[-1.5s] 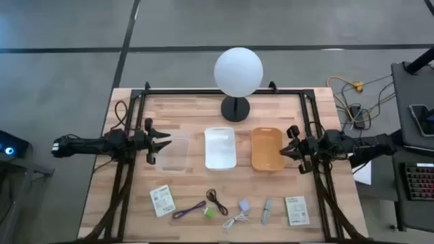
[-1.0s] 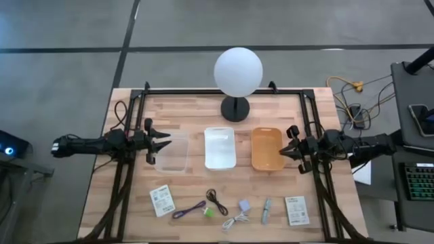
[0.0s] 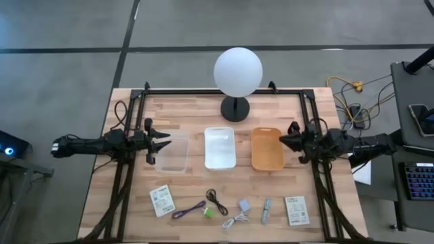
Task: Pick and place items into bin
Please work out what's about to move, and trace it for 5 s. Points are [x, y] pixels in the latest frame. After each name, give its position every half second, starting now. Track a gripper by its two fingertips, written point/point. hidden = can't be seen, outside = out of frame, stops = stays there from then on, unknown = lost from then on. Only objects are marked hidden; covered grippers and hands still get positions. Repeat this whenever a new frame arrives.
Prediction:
light blue cable: [267, 211] [267, 211] [267, 211] [267, 211] [267, 211] hidden hidden hidden hidden hidden [188, 150]
robot's left gripper: [171, 137]/[171, 141] [167, 128]/[168, 132] [127, 114]/[123, 118] [128, 117]/[123, 121] [148, 143]/[142, 145] [171, 157]/[167, 159] [173, 156]/[170, 159] [172, 156]/[169, 158] [173, 155]/[170, 158] [177, 157]/[172, 160] [187, 152]/[182, 156]
robot's right gripper: [278, 139]/[278, 138] [267, 152]/[267, 152] [250, 157]/[250, 157] [230, 170]/[230, 170] [227, 205]/[227, 205] [271, 226]/[273, 225] [261, 220]/[271, 220] [265, 219]/[266, 219] [238, 191]/[238, 191] [205, 163]/[205, 163] [187, 160]/[187, 160]

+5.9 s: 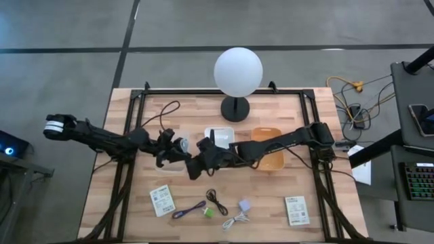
light blue cable: [186, 150] [179, 152] [163, 149] [169, 151] [175, 159] [176, 167] stops
black cable: [216, 202] [216, 202] [216, 202] [216, 202] [216, 202] [216, 202] [216, 202] [216, 202] [214, 199] [191, 175] [172, 152]
robot's left gripper: [191, 155]/[191, 155] [183, 156]/[183, 156] [167, 152]/[167, 153] [172, 156]/[173, 157] [176, 154]/[178, 155] [164, 156]/[165, 159] [164, 175]/[162, 181] [165, 181]/[163, 187] [165, 179]/[163, 185] [163, 170]/[162, 176] [159, 161]/[158, 167]
robot's right gripper: [186, 164]/[187, 164] [208, 196]/[212, 192] [213, 185]/[219, 181] [218, 177]/[223, 173] [219, 178]/[225, 173] [231, 188]/[234, 181] [226, 208]/[229, 200] [218, 212]/[222, 204] [222, 202]/[224, 199] [193, 190]/[193, 190] [174, 153]/[175, 152]

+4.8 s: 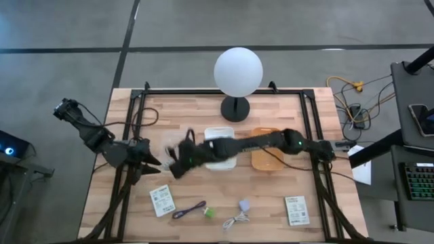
purple cable: [189, 210] [189, 210] [189, 210] [189, 210] [189, 208] [183, 186] [176, 154] [175, 156] stops
green charger: [209, 212] [209, 212] hidden hidden [216, 213] stops
white labelled flat box: [163, 201] [163, 201] [163, 201] [163, 201] [163, 201] [156, 197] stops
robot's right gripper: [177, 164]/[178, 163] [171, 161]/[176, 158] [198, 203]/[196, 194] [198, 212]/[195, 202] [197, 206]/[196, 200] [191, 194]/[191, 194] [175, 156]/[176, 156] [175, 162]/[181, 158] [226, 214]/[222, 204] [234, 227]/[231, 216] [239, 224]/[238, 219]

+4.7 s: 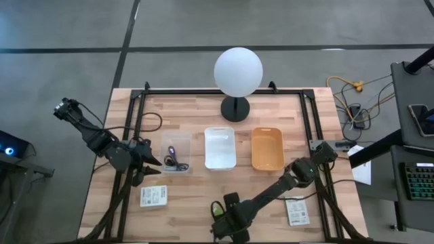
green charger: [218, 212] [218, 213] hidden [191, 187] stops
robot's left gripper: [161, 165]/[160, 172] [161, 166]/[161, 172] [161, 166]/[161, 172] [158, 163]/[156, 169] [155, 155]/[154, 161] [157, 159]/[156, 165] [160, 166]/[159, 172] [163, 177]/[162, 183] [165, 177]/[164, 183] stops
robot's right gripper: [237, 225]/[234, 215] [237, 218]/[236, 217] [192, 179]/[192, 179] [172, 158]/[172, 158] [174, 149]/[177, 147] [192, 176]/[194, 167] [235, 199]/[240, 191] [242, 210]/[252, 201] [240, 211]/[250, 203] [240, 207]/[246, 203] [218, 165]/[225, 162]

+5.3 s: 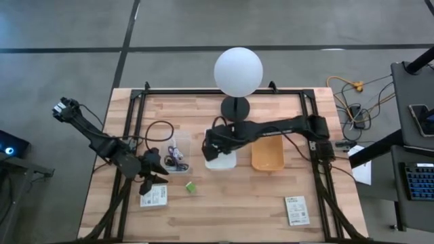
green charger: [191, 187] [191, 187] hidden hidden hidden hidden hidden hidden [229, 146] stops
white labelled flat box: [154, 196] [154, 196] [154, 196] [154, 196] [154, 196] [154, 196] [154, 196] [154, 196] [154, 196] [154, 196] [171, 211]
robot's left gripper: [168, 174]/[167, 180] [168, 175]/[167, 181] [167, 187]/[164, 194] [164, 185]/[161, 191] [166, 186]/[163, 192] [167, 185]/[165, 192] [169, 183]/[167, 189] [165, 183]/[164, 189] [147, 199]/[146, 201] [143, 199]/[143, 199] [163, 209]/[163, 209]
robot's right gripper: [212, 156]/[224, 151] [204, 193]/[211, 181] [186, 196]/[195, 184] [187, 193]/[196, 182] [192, 192]/[196, 186] [207, 181]/[211, 177] [223, 155]/[229, 151] [230, 170]/[236, 156] [225, 212]/[229, 205] [208, 198]/[208, 198] [206, 193]/[206, 193]

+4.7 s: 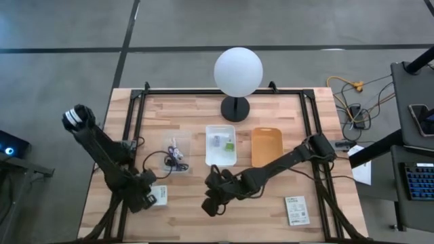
white labelled flat box: [154, 196] [182, 222] [182, 222] [185, 223] [199, 218] [210, 215] [210, 215] [210, 215] [212, 216] [215, 217] [220, 217]
robot's left gripper: [148, 193]/[148, 193] [177, 201]/[177, 201] [165, 217]/[165, 217] [170, 227]/[170, 227] [196, 217]/[196, 217] [189, 207]/[189, 207] [188, 209]/[188, 209] [193, 213]/[193, 213] [197, 213]/[197, 213] [201, 216]/[201, 216] [211, 214]/[211, 214]
robot's right gripper: [206, 193]/[206, 193] [210, 197]/[210, 197] [217, 213]/[217, 213] [216, 218]/[216, 218] [217, 216]/[217, 216] [224, 207]/[224, 207] [234, 210]/[234, 210] [225, 219]/[225, 219] [222, 218]/[222, 218] [223, 216]/[223, 216] [227, 216]/[227, 216]

